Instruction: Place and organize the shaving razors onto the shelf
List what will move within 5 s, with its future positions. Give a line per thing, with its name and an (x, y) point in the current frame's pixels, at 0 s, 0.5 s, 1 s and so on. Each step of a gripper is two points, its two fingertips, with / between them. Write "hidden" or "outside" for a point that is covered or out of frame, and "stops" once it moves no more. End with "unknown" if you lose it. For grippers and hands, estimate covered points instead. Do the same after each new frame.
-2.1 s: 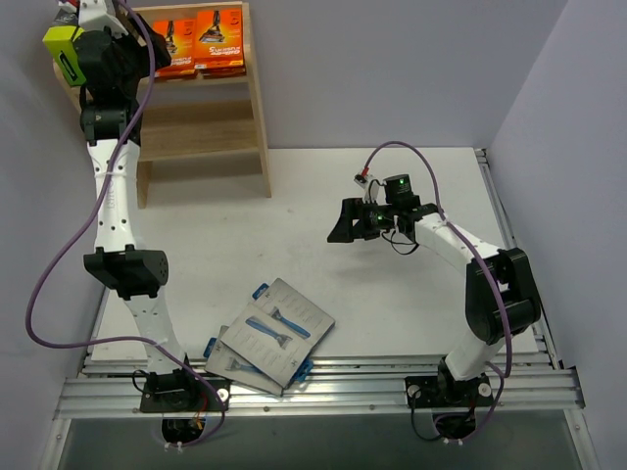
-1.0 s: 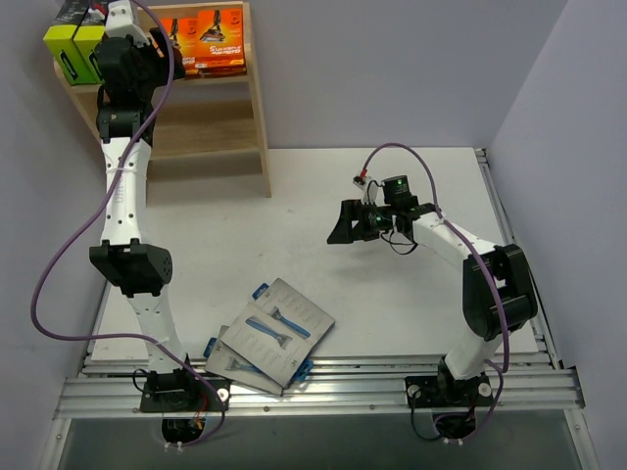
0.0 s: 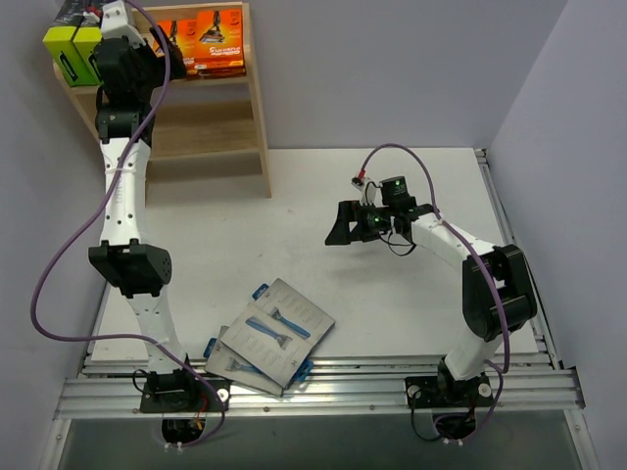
grey and blue razor box: (265, 344) (265, 344) (265, 344) (265, 344) (265, 344) (265, 343) (270, 333) (286, 299) (293, 286) (293, 286) (305, 266)
grey and blue razor box: (293, 314) (293, 314) (293, 314) (293, 314) (293, 314) (293, 314) (293, 314) (294, 313) (297, 310) (297, 310) (311, 287)
grey and blue razor box: (247, 361) (247, 361) (247, 361) (247, 361) (247, 361) (247, 361) (247, 361) (249, 359) (249, 359) (250, 355) (266, 317)
robot's left gripper: (145, 61)/(178, 51) (134, 51)/(169, 40) (149, 63)/(187, 55) (165, 169)/(201, 166) (147, 208)/(184, 199) (122, 214)/(160, 199) (120, 215)/(158, 199) (127, 213)/(165, 199) (129, 213)/(167, 199) stops
robot's right gripper: (325, 242)/(346, 239) (324, 245)/(347, 241) (325, 248)/(349, 243) (320, 260)/(346, 252) (269, 343)/(296, 312) (252, 391)/(273, 354) (256, 371)/(280, 337) (276, 307)/(305, 284) (254, 362)/(279, 327) (256, 394)/(277, 357) (264, 334)/(292, 310)

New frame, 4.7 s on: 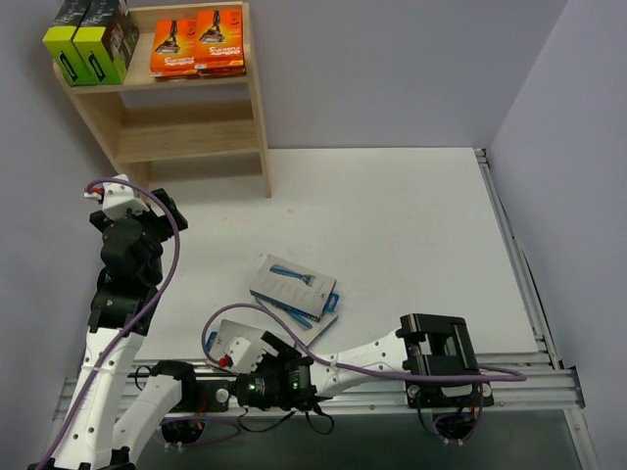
grey and blue razor box: (293, 286) (313, 253) (315, 251) (315, 251) (315, 251) (315, 251) (310, 248) (299, 230) (289, 194) (285, 184) (270, 206)
grey and blue razor box: (297, 310) (321, 271) stops
grey and blue razor box: (250, 353) (276, 292) stops
robot's left gripper: (132, 212)/(169, 199) (133, 212)/(171, 199) (136, 211)/(174, 199) (141, 210)/(179, 199) (146, 210)/(183, 199) (148, 209)/(186, 200) (148, 209)/(186, 200) (149, 209)/(187, 200) (164, 209)/(200, 201) (238, 240)/(262, 236) (241, 245)/(262, 236)
robot's right gripper: (256, 384)/(279, 349) (273, 312)/(301, 291) (287, 255)/(320, 247) (345, 251)/(373, 260) (344, 249)/(369, 260) (333, 247)/(356, 254) (327, 246)/(342, 251) (324, 220)/(329, 222) (319, 184)/(324, 188) (318, 183)/(323, 188) (299, 206)/(305, 210)

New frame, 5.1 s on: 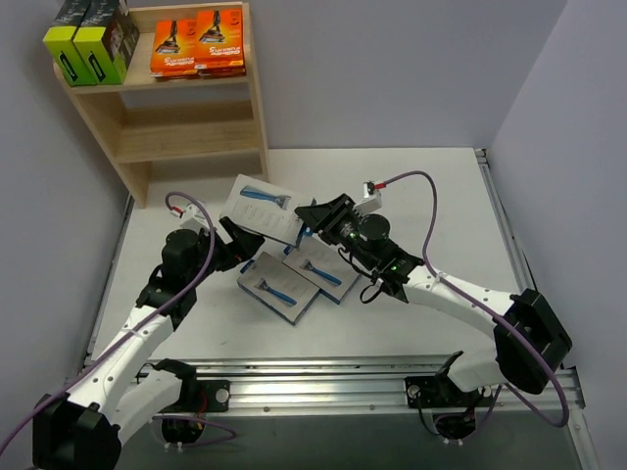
grey and blue razor box: (267, 210) (271, 199) (273, 197) (279, 197) (260, 200) (237, 205) (230, 210) (237, 215) (244, 220) stops
robot's left gripper: (240, 246)/(262, 237) (234, 228)/(257, 217) (236, 226)/(259, 212) (227, 239)/(239, 227) (243, 253)/(249, 241) (245, 244)/(247, 233) (237, 249)/(235, 244) (237, 246)/(237, 241) (244, 252)/(245, 247) stops
robot's right gripper: (297, 209)/(303, 214) (295, 217)/(300, 221) (287, 223)/(292, 227) (293, 221)/(298, 226) (273, 219)/(278, 224) (251, 235)/(256, 239) (246, 241)/(250, 245) (286, 225)/(295, 234) (267, 242)/(273, 245) (259, 250)/(264, 255) (258, 251)/(261, 254)

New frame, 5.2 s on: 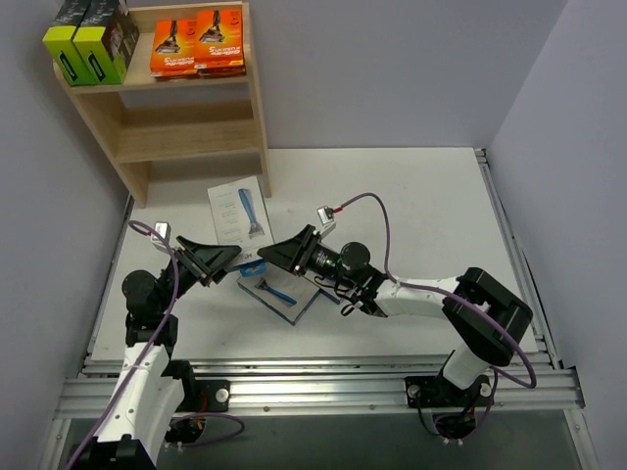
grey and blue razor box: (241, 222) (252, 214) (253, 215) (254, 218) (253, 222) (252, 224) (243, 216) (226, 191) (213, 165) (219, 140) (231, 123)
robot's left gripper: (239, 254)/(239, 245) (239, 258)/(238, 250) (238, 258)/(237, 250) (236, 258)/(237, 251) (237, 260)/(237, 252) (236, 258)/(235, 252) (228, 252)/(227, 246) (204, 225)/(203, 218) (184, 191)/(186, 184) (203, 167)/(206, 159) (213, 148)/(217, 141)
robot's right gripper: (259, 249)/(262, 252) (265, 241)/(268, 244) (265, 242)/(268, 245) (266, 244)/(268, 248) (264, 248)/(267, 253) (263, 249)/(265, 254) (266, 249)/(272, 260) (292, 243)/(299, 257) (323, 221)/(327, 233) (338, 215)/(342, 230) (346, 211)/(349, 228)

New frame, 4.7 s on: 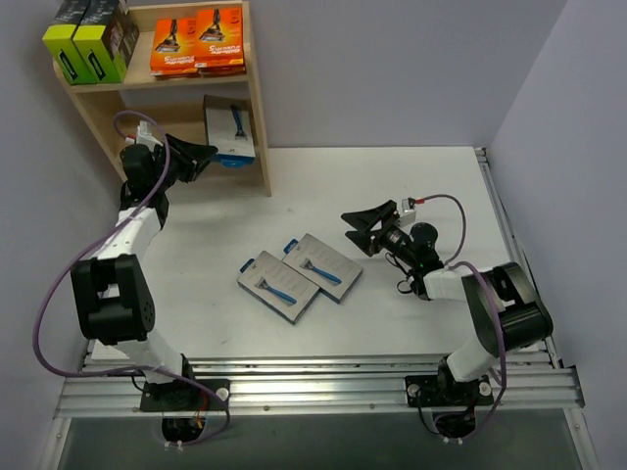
grey and blue razor box: (229, 129) (233, 118) (234, 116) (233, 119) stops
robot's left gripper: (211, 156)/(214, 148) (215, 141)/(219, 134) (216, 138)/(219, 131) (215, 145)/(227, 134) (208, 147)/(224, 136) (204, 148)/(222, 138) (213, 140)/(228, 135) (212, 140)/(231, 134) (204, 140)/(231, 133) (185, 150)/(215, 142) (178, 197)/(210, 192)
robot's right gripper: (343, 216)/(347, 232) (347, 210)/(351, 228) (347, 212)/(351, 231) (349, 212)/(352, 230) (351, 212)/(354, 231) (354, 213)/(357, 231) (356, 216)/(358, 236) (356, 220)/(358, 241) (356, 220)/(359, 242) (358, 218)/(363, 235) (340, 249)/(359, 255)

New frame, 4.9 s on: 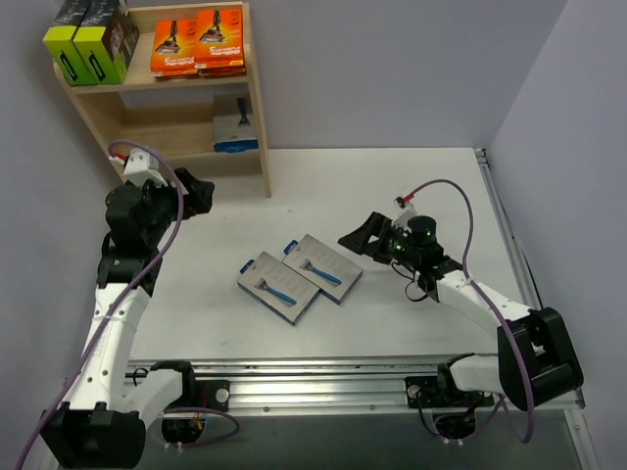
grey and blue razor box: (322, 268) (322, 268) (322, 268) (323, 260) (324, 252) (315, 243) (309, 238) stops
grey and blue razor box: (278, 288) (278, 288) (278, 288) (278, 288) (278, 288) (278, 288) (278, 288) (278, 288) (278, 288) (281, 289) (295, 297)
robot's left gripper: (179, 187)/(211, 182) (163, 212)/(196, 204) (161, 215)/(195, 206) (162, 215)/(195, 207) (165, 216)/(199, 208) (202, 218)/(229, 213) (232, 240)/(258, 235) (245, 261)/(272, 254) (232, 261)/(260, 253) (232, 264)/(259, 255) (265, 279)/(291, 274)
robot's right gripper: (340, 239)/(360, 247) (330, 273)/(354, 273) (320, 301)/(323, 301) (325, 305)/(329, 305) (352, 275)/(362, 277) (342, 250)/(350, 251) (341, 241)/(350, 243) (346, 248)/(358, 250) (348, 254)/(366, 257) (351, 258)/(369, 261) (354, 263)/(372, 267)

